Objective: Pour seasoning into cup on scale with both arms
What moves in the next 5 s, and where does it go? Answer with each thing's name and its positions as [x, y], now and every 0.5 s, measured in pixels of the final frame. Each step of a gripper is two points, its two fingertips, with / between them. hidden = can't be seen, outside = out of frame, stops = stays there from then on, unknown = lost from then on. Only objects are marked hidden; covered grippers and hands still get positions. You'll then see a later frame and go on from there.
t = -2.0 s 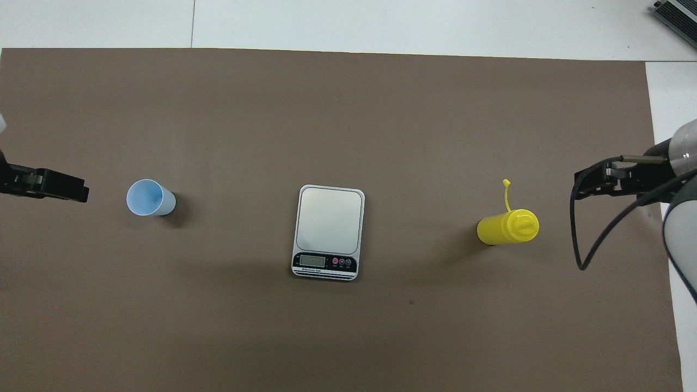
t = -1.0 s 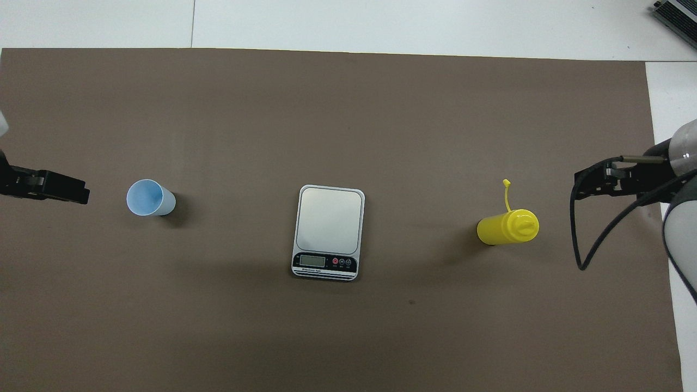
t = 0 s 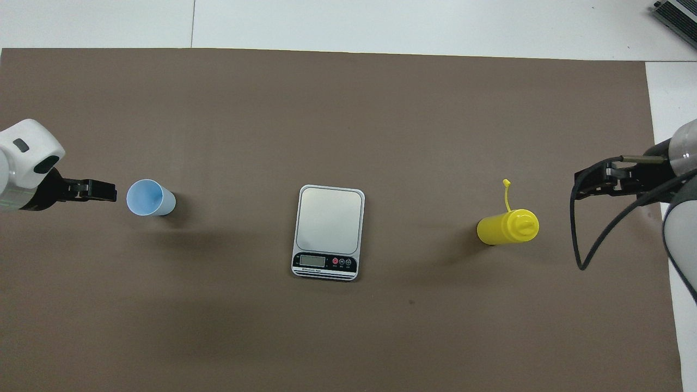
blue cup: [150, 198] [150, 198] [150, 198] [150, 196] [147, 177] [223, 184] [304, 201] [325, 207] stops
robot's left gripper: [110, 194]/[63, 195] [139, 204]/[97, 207] [145, 199]/[104, 203] [140, 202]/[128, 203] [122, 183]/[120, 183] [204, 183]/[202, 183] [303, 207]/[301, 207] [309, 206]/[307, 207] [315, 207]/[308, 207] [289, 188]/[245, 189] [198, 176]/[147, 172]
robot's right gripper: [638, 199]/[579, 193] [638, 199]/[579, 193] [638, 199]/[579, 193] [638, 199]/[579, 193] [638, 199]/[579, 193] [638, 199]/[579, 193] [639, 200]/[579, 194] [642, 194]/[583, 188] [636, 185]/[577, 180] [637, 186]/[578, 180] [603, 202]/[562, 168]

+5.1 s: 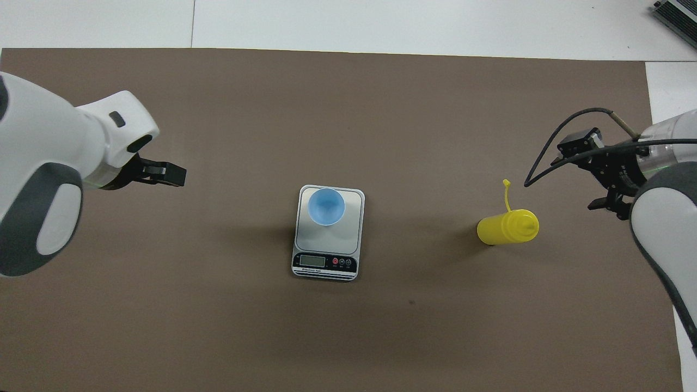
yellow squeeze bottle: [507, 226] [507, 226] [507, 226] [505, 226] [496, 219] [470, 198] [427, 181] [400, 163] [401, 142] [377, 144] [374, 140]
robot's left gripper: [170, 178]/[117, 172] [110, 187]/[50, 180] [94, 185]/[36, 179] [82, 190]/[19, 182] [83, 190]/[21, 182] [85, 185]/[22, 176] stops
robot's right gripper: [589, 203]/[555, 163] [553, 227]/[539, 184] [523, 244]/[517, 204] [506, 248]/[501, 208] [491, 235]/[488, 209] [472, 213]/[470, 189] [442, 194]/[438, 170] [421, 170]/[413, 145] [406, 154]/[391, 134] [384, 153]/[366, 135] [386, 146]/[366, 130]

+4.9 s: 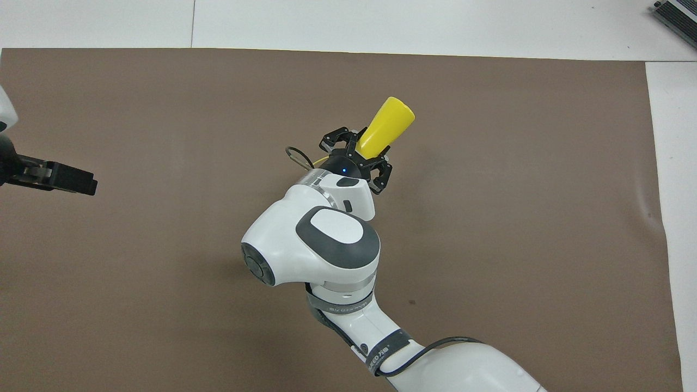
yellow squeeze bottle: [375, 139] [374, 143] [374, 146] [377, 146] [392, 149] [412, 153] [412, 172] [443, 170] [479, 190] [519, 212] [528, 220]
robot's left gripper: [88, 186]/[27, 177] [89, 186]/[27, 177] [89, 186]/[28, 178] [91, 194]/[30, 185] [92, 197]/[31, 188] [98, 202]/[37, 192] [101, 206]/[41, 196] [101, 207]/[42, 197] [104, 208]/[44, 198] [104, 201]/[44, 191] [104, 198]/[44, 188]
robot's right gripper: [386, 146]/[366, 130] [385, 149]/[366, 133] [384, 151]/[365, 136] [384, 153]/[365, 137] [397, 159]/[383, 137] [405, 171]/[396, 146] [428, 188]/[422, 161] [451, 190]/[448, 164] [477, 207]/[474, 183] [516, 226]/[513, 203] [524, 236]/[521, 209]

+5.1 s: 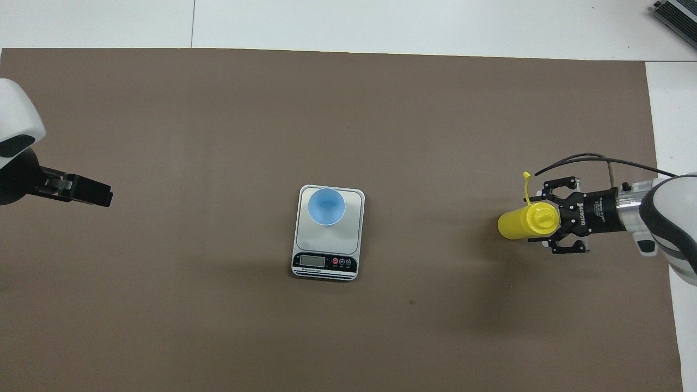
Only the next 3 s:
robot's right gripper: [529, 237]/[525, 202] [567, 226]/[558, 181] [577, 204]/[547, 164] [582, 174]/[537, 147] [603, 162]/[550, 143] [631, 185]/[571, 174] [631, 198]/[570, 191]

